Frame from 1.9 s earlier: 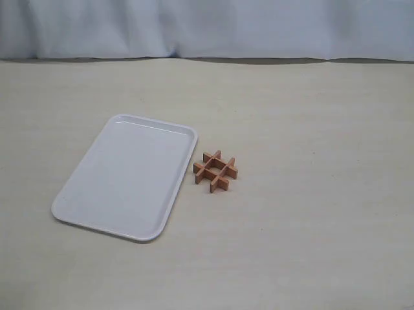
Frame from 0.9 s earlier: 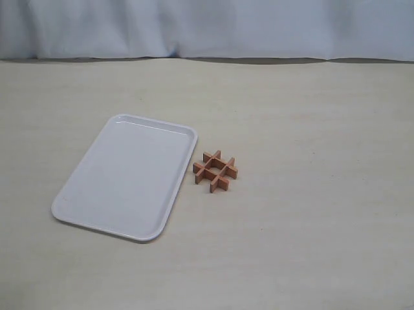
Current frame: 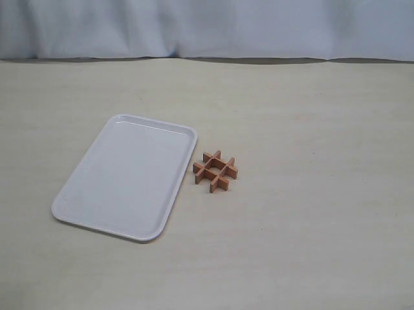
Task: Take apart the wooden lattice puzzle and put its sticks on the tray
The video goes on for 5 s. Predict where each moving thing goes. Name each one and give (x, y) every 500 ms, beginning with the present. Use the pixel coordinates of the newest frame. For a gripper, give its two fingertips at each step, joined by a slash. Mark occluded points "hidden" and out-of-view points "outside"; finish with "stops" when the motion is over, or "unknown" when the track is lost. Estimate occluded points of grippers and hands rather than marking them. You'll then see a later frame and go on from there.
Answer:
notched wooden stick: (208, 167) (208, 167) (208, 167) (208, 167) (208, 167) (208, 167) (208, 167) (208, 167) (215, 172) (219, 173) (214, 163)
notched wooden stick: (223, 175) (223, 175) (223, 175) (223, 175) (223, 175) (223, 175) (223, 175) (223, 175) (231, 174) (235, 173) (236, 173)
notched wooden stick: (211, 176) (211, 176) (211, 176) (211, 176) (211, 176) (211, 176) (211, 176) (211, 176) (221, 179) (227, 180) (228, 179)
robot's right gripper: outside outside outside outside (279, 107)/(282, 106) (222, 138)/(224, 137) (218, 146)/(230, 145) (211, 151)/(225, 151) (211, 157)/(223, 157) (214, 154)/(218, 154) (216, 143)/(220, 143)

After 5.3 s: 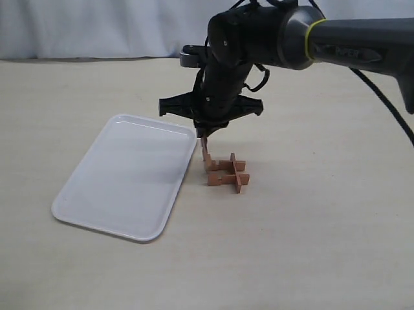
notched wooden stick: (206, 153) (130, 163) (119, 178) stops
notched wooden stick: (236, 173) (236, 173) (236, 173) (236, 173) (236, 173) (236, 173) (237, 174) (238, 176) (238, 170) (228, 164) (185, 163)
robot's right gripper: (202, 134)/(206, 134) (115, 139)/(120, 137) (98, 151)/(143, 128) (207, 132)/(226, 110) (235, 138)/(249, 130) (224, 154)/(239, 148) (225, 152)/(240, 149) (229, 161)/(235, 160) (229, 156)/(233, 155) (226, 142)/(230, 141) (176, 144)/(179, 144)

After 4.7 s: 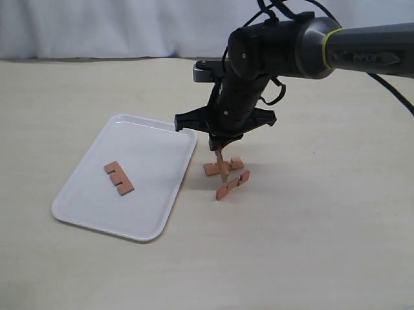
notched wooden stick: (221, 164) (160, 162) (154, 169) (148, 175) (144, 181) stops
robot's right gripper: (212, 146)/(216, 146) (150, 142)/(153, 142) (124, 137)/(145, 141) (119, 151)/(154, 147) (227, 161)/(269, 140) (213, 187)/(251, 169) (212, 186)/(250, 168) (212, 189)/(250, 171) (214, 192)/(251, 173) (219, 196)/(252, 179) (211, 183)/(245, 169)

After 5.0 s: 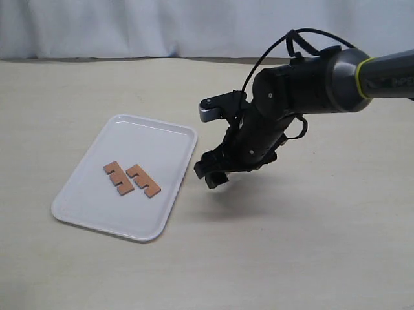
notched wooden stick: (119, 178) (119, 178) (119, 178) (119, 178) (114, 181) stops
robot's right gripper: (211, 183)/(245, 169) (155, 137)/(190, 135) (133, 133)/(165, 126) (130, 149)/(161, 144) (113, 159)/(155, 157) (114, 174)/(151, 153) (183, 181)/(206, 138) (198, 179)/(216, 133) (210, 180)/(230, 137) (207, 169)/(245, 139) (202, 165)/(248, 146)

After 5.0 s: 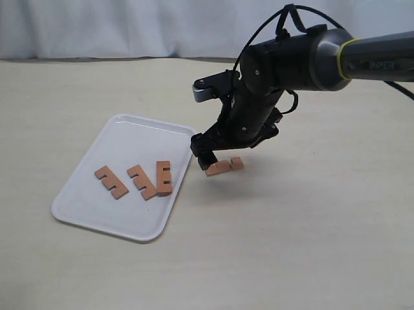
notched wooden stick: (223, 167) (223, 167) (224, 167) (228, 165) (221, 147) (126, 176) (129, 178) stops
robot's right gripper: (202, 165)/(248, 146) (193, 151)/(242, 139) (202, 169)/(249, 155) (208, 168)/(244, 159) (198, 149)/(235, 138) (104, 177)/(139, 160) (109, 163)/(141, 148) (248, 154)/(250, 153) (286, 125)/(288, 124) (354, 55)/(358, 54) (351, 81)/(354, 79)

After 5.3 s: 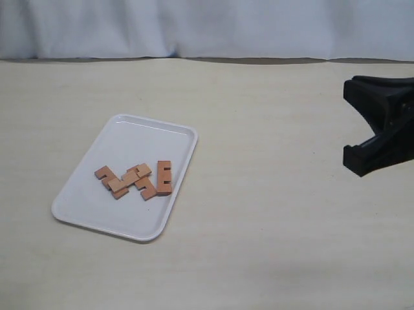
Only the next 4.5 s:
robot's right gripper: (350, 88)/(353, 86) (380, 159)/(383, 157) outside outside outside outside outside outside outside outside

